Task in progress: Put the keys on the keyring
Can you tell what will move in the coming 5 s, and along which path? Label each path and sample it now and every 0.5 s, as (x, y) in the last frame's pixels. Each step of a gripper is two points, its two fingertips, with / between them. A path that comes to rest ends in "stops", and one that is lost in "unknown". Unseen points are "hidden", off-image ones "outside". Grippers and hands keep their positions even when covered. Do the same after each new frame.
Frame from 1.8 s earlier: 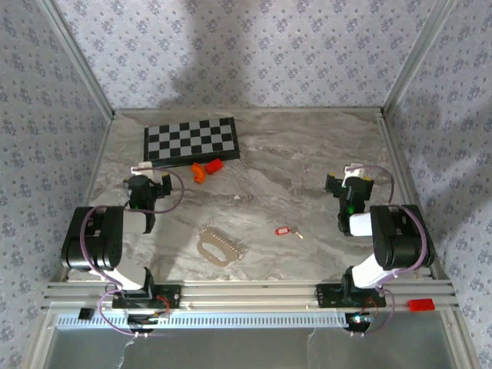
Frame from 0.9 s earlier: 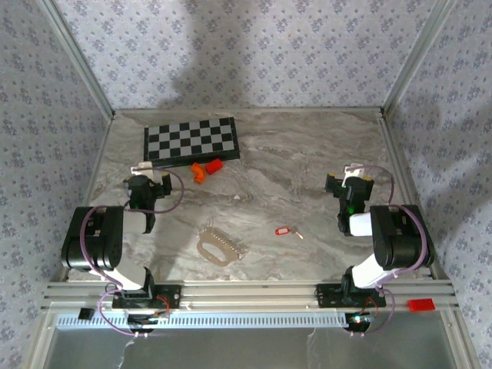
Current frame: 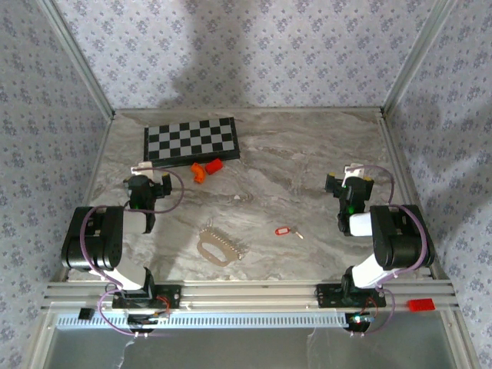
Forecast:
robot's left gripper: (135, 179)/(162, 175) (135, 179)/(162, 175) (135, 179)/(162, 175) (135, 179)/(162, 175) (136, 179)/(163, 175) (138, 171)/(166, 168) (180, 179)/(206, 179) (216, 220)/(237, 229) (211, 223)/(228, 225) (204, 216)/(220, 216) (203, 215)/(219, 216)
robot's right gripper: (335, 175)/(362, 179) (335, 175)/(362, 179) (335, 175)/(362, 179) (335, 175)/(362, 179) (335, 174)/(362, 178) (334, 166)/(362, 170) (317, 170)/(346, 175) (291, 208)/(319, 206) (259, 252)/(280, 241) (239, 256)/(252, 248) (236, 258)/(243, 253)

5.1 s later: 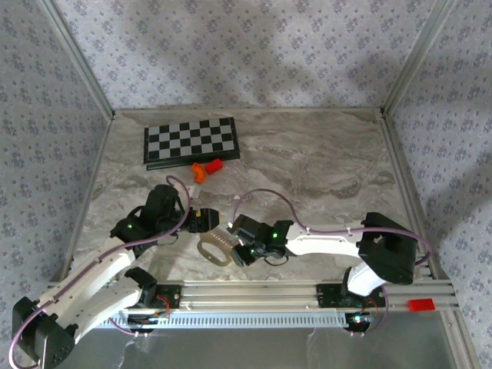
metal keyring holder plate: (219, 246) (219, 246) (219, 246) (219, 246) (219, 246) (219, 246) (220, 246) (225, 245) (245, 250) (259, 252) (256, 241)
robot's left gripper: (203, 215)/(219, 216) (203, 215)/(218, 215) (203, 214)/(218, 215) (202, 214)/(218, 214) (202, 213)/(218, 214) (201, 212)/(216, 214) (201, 212)/(216, 214) (203, 212)/(217, 215) (228, 215)/(234, 227) (247, 216)/(247, 231) (254, 217)/(254, 231)
robot's right gripper: (236, 257)/(242, 253) (236, 257)/(242, 254) (237, 257)/(241, 254) (238, 257)/(240, 255) (238, 257)/(240, 256) (238, 257)/(240, 256) (239, 257)/(240, 257) (243, 248)/(243, 248) (255, 233)/(255, 232) (262, 228)/(263, 227) (264, 223)/(264, 222)

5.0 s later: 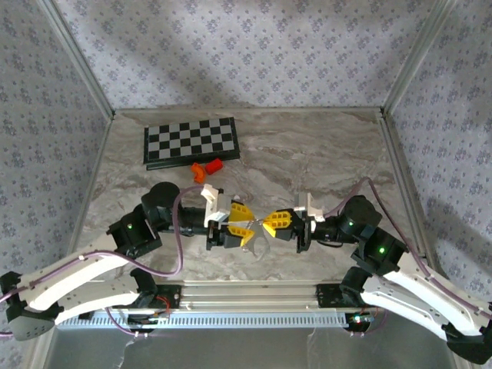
robot's left gripper: (254, 217)/(254, 231) (258, 218)/(259, 226) (259, 220)/(259, 222) (259, 221)/(259, 221) (257, 220)/(257, 220) (251, 223)/(251, 223) (252, 223)/(252, 223) (252, 223)/(252, 223) (252, 223)/(252, 223) (252, 223)/(252, 223) (251, 219)/(252, 227)
robot's right gripper: (264, 223)/(264, 222) (264, 222)/(264, 222) (263, 222)/(263, 221) (262, 222)/(262, 222) (261, 228)/(262, 218) (265, 229)/(268, 219) (262, 232)/(263, 224) (261, 234)/(263, 225) (257, 234)/(259, 222) (256, 228)/(257, 224) (257, 227)/(257, 227)

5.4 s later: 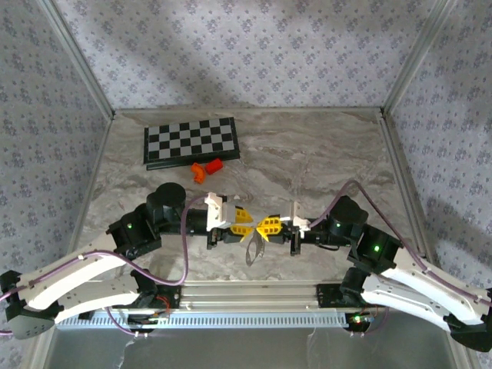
robot's left gripper: (252, 220)/(253, 228) (254, 225)/(254, 228) (256, 226)/(256, 229) (256, 228)/(256, 231) stops
robot's right gripper: (258, 228)/(258, 228) (256, 228)/(256, 228) (256, 229)/(256, 229) (256, 231)/(256, 231) (256, 233)/(256, 233) (255, 237)/(256, 230) (255, 233)/(256, 233) (256, 238)/(256, 237) (257, 239)/(257, 239) (258, 239)/(258, 239) (259, 244)/(260, 227)

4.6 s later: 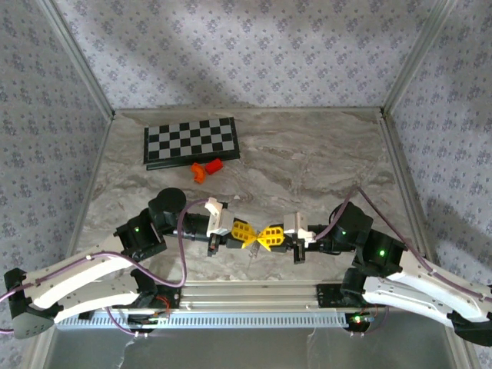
metal keyring holder plate: (255, 248) (258, 245) (253, 244) (251, 245) (249, 245) stops
robot's left gripper: (256, 235)/(256, 235) (256, 229)/(256, 229) (251, 230)/(251, 230) (247, 234)/(247, 234) stops
robot's right gripper: (259, 239)/(259, 239) (260, 245)/(262, 223) (277, 221)/(292, 207) (290, 228)/(304, 227) (288, 228)/(301, 227) (283, 227)/(296, 225) (281, 229)/(295, 226) (279, 233)/(294, 228) (277, 237)/(290, 232) (277, 236)/(290, 231) (282, 237)/(294, 232)

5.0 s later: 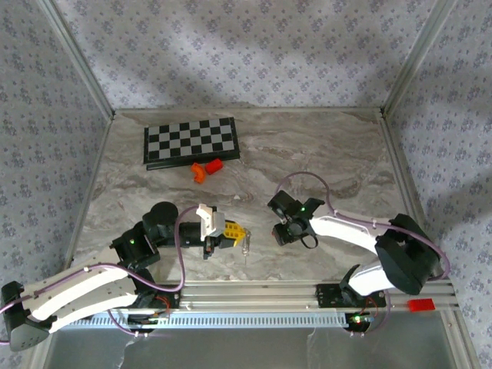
key with red tag: (284, 233) (284, 233) (284, 233) (284, 233) (284, 233) (273, 230) (274, 232) (276, 235) (278, 239) hidden hidden
robot's right gripper: (282, 237)/(294, 232) (282, 235)/(291, 231) (283, 234)/(289, 232) (284, 234)/(288, 232) (285, 233)/(286, 232) (274, 228)/(274, 228) (274, 231)/(274, 230) (277, 236)/(279, 236) (277, 233)/(285, 231) (273, 242)/(283, 238) (273, 243)/(280, 240)

